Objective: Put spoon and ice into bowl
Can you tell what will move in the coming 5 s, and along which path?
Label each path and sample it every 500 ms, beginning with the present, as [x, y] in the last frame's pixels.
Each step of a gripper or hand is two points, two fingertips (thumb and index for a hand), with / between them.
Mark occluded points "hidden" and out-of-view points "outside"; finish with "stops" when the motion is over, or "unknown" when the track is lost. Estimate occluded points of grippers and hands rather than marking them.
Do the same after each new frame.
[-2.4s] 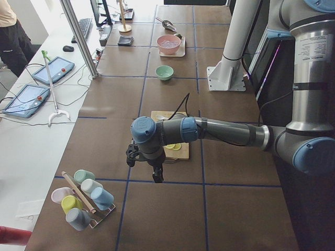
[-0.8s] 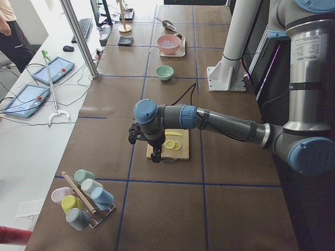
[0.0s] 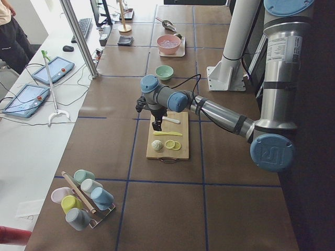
white spoon: [169, 119] [169, 119] [169, 119] [168, 116] [167, 110] [165, 104] [166, 90] [167, 75] [168, 68] [168, 71] [169, 72]
human hand on the left: outside outside outside [7, 29]/[6, 33] [6, 35]/[6, 39] [5, 42]/[6, 46] [8, 52]/[10, 56] [12, 62]/[14, 67] [15, 68]/[17, 73] [18, 69]/[20, 74] outside
robot's left gripper: [161, 127]/[167, 115] [164, 121]/[169, 111] [163, 122]/[169, 114] [164, 122]/[168, 116] [166, 120]/[167, 119] [164, 108]/[165, 106] [167, 85]/[167, 83] [167, 71]/[166, 70] [169, 70]/[169, 68] [170, 72]/[168, 65] [170, 74]/[168, 66]
robot's right gripper: [177, 3]/outside [177, 3]/outside [177, 3]/outside [177, 3]/outside [177, 3]/outside [177, 3]/outside [177, 3]/outside [177, 3]/outside [177, 3]/outside [177, 5]/[176, 1] [170, 13]/[171, 10]

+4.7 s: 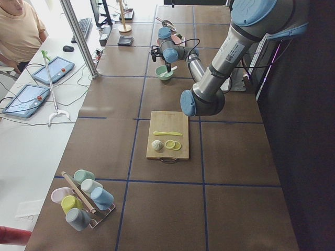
human hand on the left: [20, 70]/[21, 74] outside outside outside outside [48, 28]/[51, 28] [48, 25]/[52, 26] [48, 27]/[52, 29] [48, 33]/[52, 35] stops
human hand on the right: outside outside outside outside outside [45, 25]/[49, 26] [45, 23]/[50, 24] [52, 18]/[57, 19] [63, 12]/[67, 14] [64, 13]/[68, 15] [64, 15]/[68, 15]
robot's left gripper: [170, 72]/[168, 64] [170, 77]/[168, 68] [171, 80]/[170, 71] [171, 81]/[170, 71] [172, 81]/[171, 71] [171, 81]/[170, 71] [172, 79]/[171, 69] [172, 80]/[171, 69] [172, 85]/[170, 73] stops
robot's right gripper: [174, 7]/[174, 4] [167, 20]/[168, 17] [166, 37]/[169, 33] [167, 42]/[169, 37] [167, 44]/[169, 39] [168, 43]/[169, 40] [168, 43]/[169, 41] [166, 44]/[167, 42] [166, 56]/[167, 55] [163, 63]/[164, 62] [163, 65]/[165, 64]

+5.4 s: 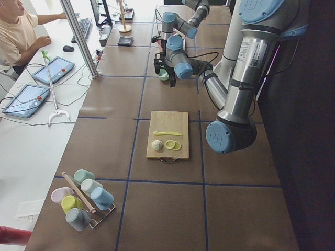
human hand on the left: [47, 37]/[51, 39] [46, 37]/[50, 38] [46, 37]/[49, 38] [42, 34]/[45, 34] [24, 21]/[28, 17] [14, 15]/[18, 9] [12, 16]/[16, 9] [10, 17]/[14, 9] [10, 17]/[14, 9] [11, 17]/[15, 10] [13, 17]/[17, 11]
robot's left gripper: [171, 87]/[169, 75] [166, 102]/[166, 90] [155, 126]/[159, 112] [147, 155]/[153, 139] [149, 167]/[153, 149] [153, 168]/[155, 149] [154, 177]/[155, 158] [155, 183]/[156, 164] [155, 183]/[156, 164] [157, 184]/[157, 164] [159, 182]/[158, 163]
robot's right gripper: [162, 64]/[166, 61] [163, 43]/[167, 40] [165, 21]/[168, 19] [172, 9]/[172, 5] [176, 2]/outside stops

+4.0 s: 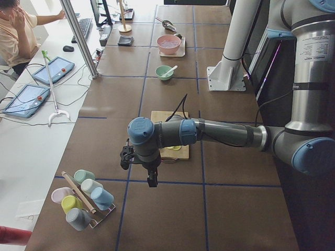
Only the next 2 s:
human hand on the left: [10, 17]/[14, 9] [12, 17]/[15, 10] [13, 18]/[17, 12] [20, 29]/[24, 27] [28, 40]/[32, 42]
human hand on the right: [63, 15]/[67, 15] [63, 15]/[67, 15] [62, 15]/[66, 15] [50, 21]/[53, 22] [37, 27]/[40, 30]

